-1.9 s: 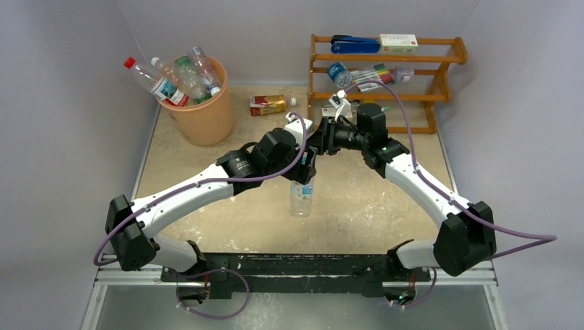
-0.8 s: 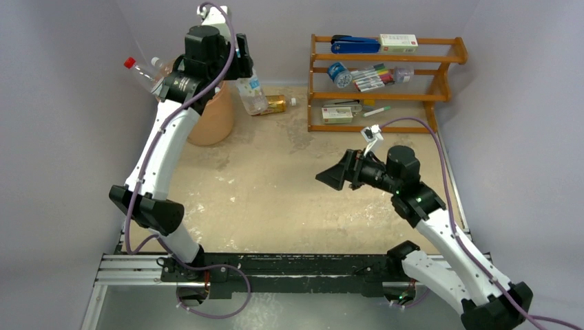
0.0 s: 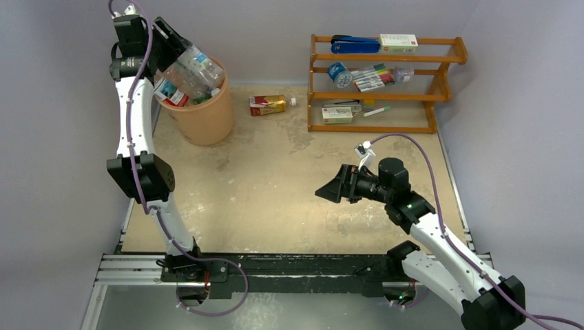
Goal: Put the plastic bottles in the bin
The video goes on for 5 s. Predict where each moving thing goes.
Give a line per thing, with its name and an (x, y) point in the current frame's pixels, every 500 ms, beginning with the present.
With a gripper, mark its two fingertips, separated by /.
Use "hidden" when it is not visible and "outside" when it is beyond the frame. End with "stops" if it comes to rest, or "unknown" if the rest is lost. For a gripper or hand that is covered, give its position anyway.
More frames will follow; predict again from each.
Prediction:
robot's left gripper: (177, 55)/(190, 43) (171, 57)/(182, 43) (171, 60)/(183, 44) (164, 60)/(177, 43) (162, 59)/(175, 41) (162, 61)/(175, 43) (162, 62)/(175, 44) (154, 49)/(170, 30) (244, 75)/(272, 70) (265, 115)/(293, 121) (251, 104)/(274, 117)
robot's right gripper: (316, 191)/(330, 190) (316, 192)/(330, 190) (316, 193)/(330, 191) (316, 193)/(329, 191) (315, 194)/(329, 193) (315, 195)/(329, 195) (316, 198)/(329, 197) (316, 197)/(329, 197) (317, 197)/(330, 196) (321, 201)/(333, 200) (321, 203)/(334, 202)

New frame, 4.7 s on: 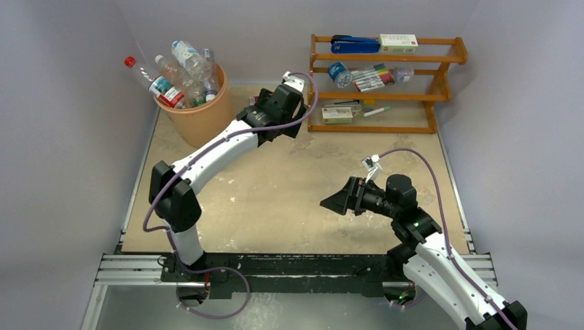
amber bottle with red-gold label: (272, 105) hidden hidden hidden (272, 105) (272, 105) (271, 109) (267, 128) (266, 149) (270, 162) (268, 160)
robot's left gripper: (263, 115)/(289, 125) (250, 103)/(271, 117) (262, 114)/(279, 128) (262, 102)/(279, 116) (258, 88)/(277, 101) (262, 80)/(284, 87) (261, 93)/(283, 93) (254, 111)/(276, 108) (255, 135)/(277, 133) (266, 167)/(290, 166) (263, 168)/(288, 166)
robot's right gripper: (321, 202)/(334, 201) (322, 204)/(335, 203) (321, 209)/(335, 210) (319, 210)/(333, 212) (316, 210)/(331, 213) (315, 210)/(329, 213) (316, 211)/(329, 213) (320, 213)/(332, 214) (324, 215)/(335, 215) (324, 217)/(335, 218) (323, 218)/(335, 220)

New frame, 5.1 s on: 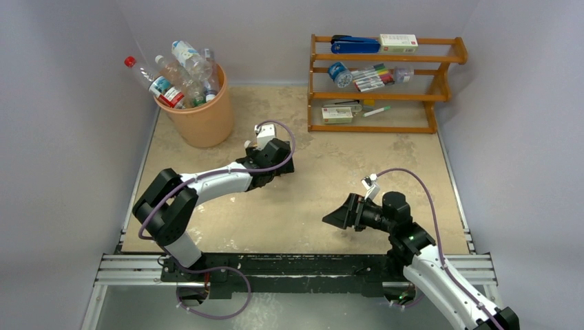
amber bottle with red-gold label: (267, 159) (266, 158) (265, 157) (263, 156) (261, 155) (262, 154) (254, 124) (243, 82) (222, 75) (194, 76) (175, 77)
robot's left gripper: (263, 166)/(287, 162) (261, 167)/(285, 160) (268, 170)/(290, 158) (266, 171)/(285, 157) (265, 172)/(282, 160) (261, 173)/(282, 168) (264, 155)/(285, 152) (253, 120)/(275, 113) (211, 86)/(231, 73) (178, 81)/(190, 63) (179, 99)/(193, 82)

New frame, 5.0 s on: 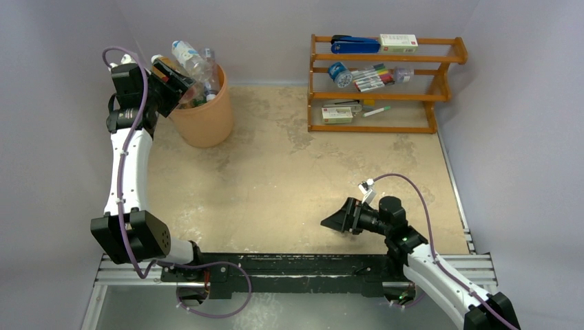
amber bottle with red-gold label: (175, 77) (173, 77) (173, 75) (175, 71) (175, 71) (163, 75) (156, 77) (157, 76) (164, 77) (171, 77) (172, 81)
robot's left gripper: (180, 98)/(193, 81) (179, 101)/(193, 85) (174, 100)/(190, 86) (171, 96)/(190, 84) (176, 97)/(197, 86) (161, 98)/(184, 88) (162, 105)/(185, 94) (165, 102)/(187, 91) (167, 104)/(191, 92) (172, 112)/(196, 100) (173, 110)/(197, 98)

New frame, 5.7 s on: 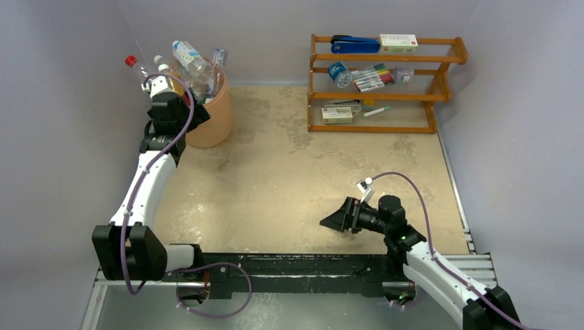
amber bottle with red-gold label: (176, 89) (176, 89) (174, 88) (165, 82) (157, 77) (156, 78) (155, 78) (155, 77) (158, 77) stops
robot's left gripper: (181, 121)/(204, 109) (182, 117)/(204, 104) (178, 113)/(198, 101) (168, 105)/(188, 92) (166, 102)/(186, 89) (166, 103)/(186, 90) (163, 102)/(183, 88) (164, 101)/(184, 86) (168, 101)/(189, 86) stops

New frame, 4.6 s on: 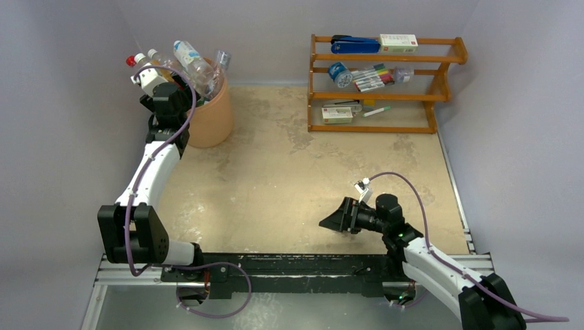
amber bottle with red-gold label: (159, 77) (162, 79) (189, 119) (209, 155) (208, 157) (206, 158) (206, 158) (206, 158) (208, 158) (216, 158) (231, 156)
robot's left gripper: (169, 101)/(188, 87) (169, 103)/(190, 88) (166, 103)/(188, 88) (185, 111)/(190, 107) (191, 136)/(208, 125) (214, 157)/(235, 150) (199, 157)/(222, 146) (160, 187)/(172, 162) (161, 183)/(169, 158) (172, 177)/(181, 155) (190, 178)/(202, 159)
robot's right gripper: (320, 223)/(331, 224) (319, 223)/(330, 224) (319, 223)/(330, 224) (320, 223)/(330, 224) (319, 224)/(330, 226) (318, 224)/(329, 225) (317, 223)/(328, 224) (314, 219)/(325, 220) (313, 220)/(324, 220) (312, 222)/(324, 223) (308, 217)/(319, 218)

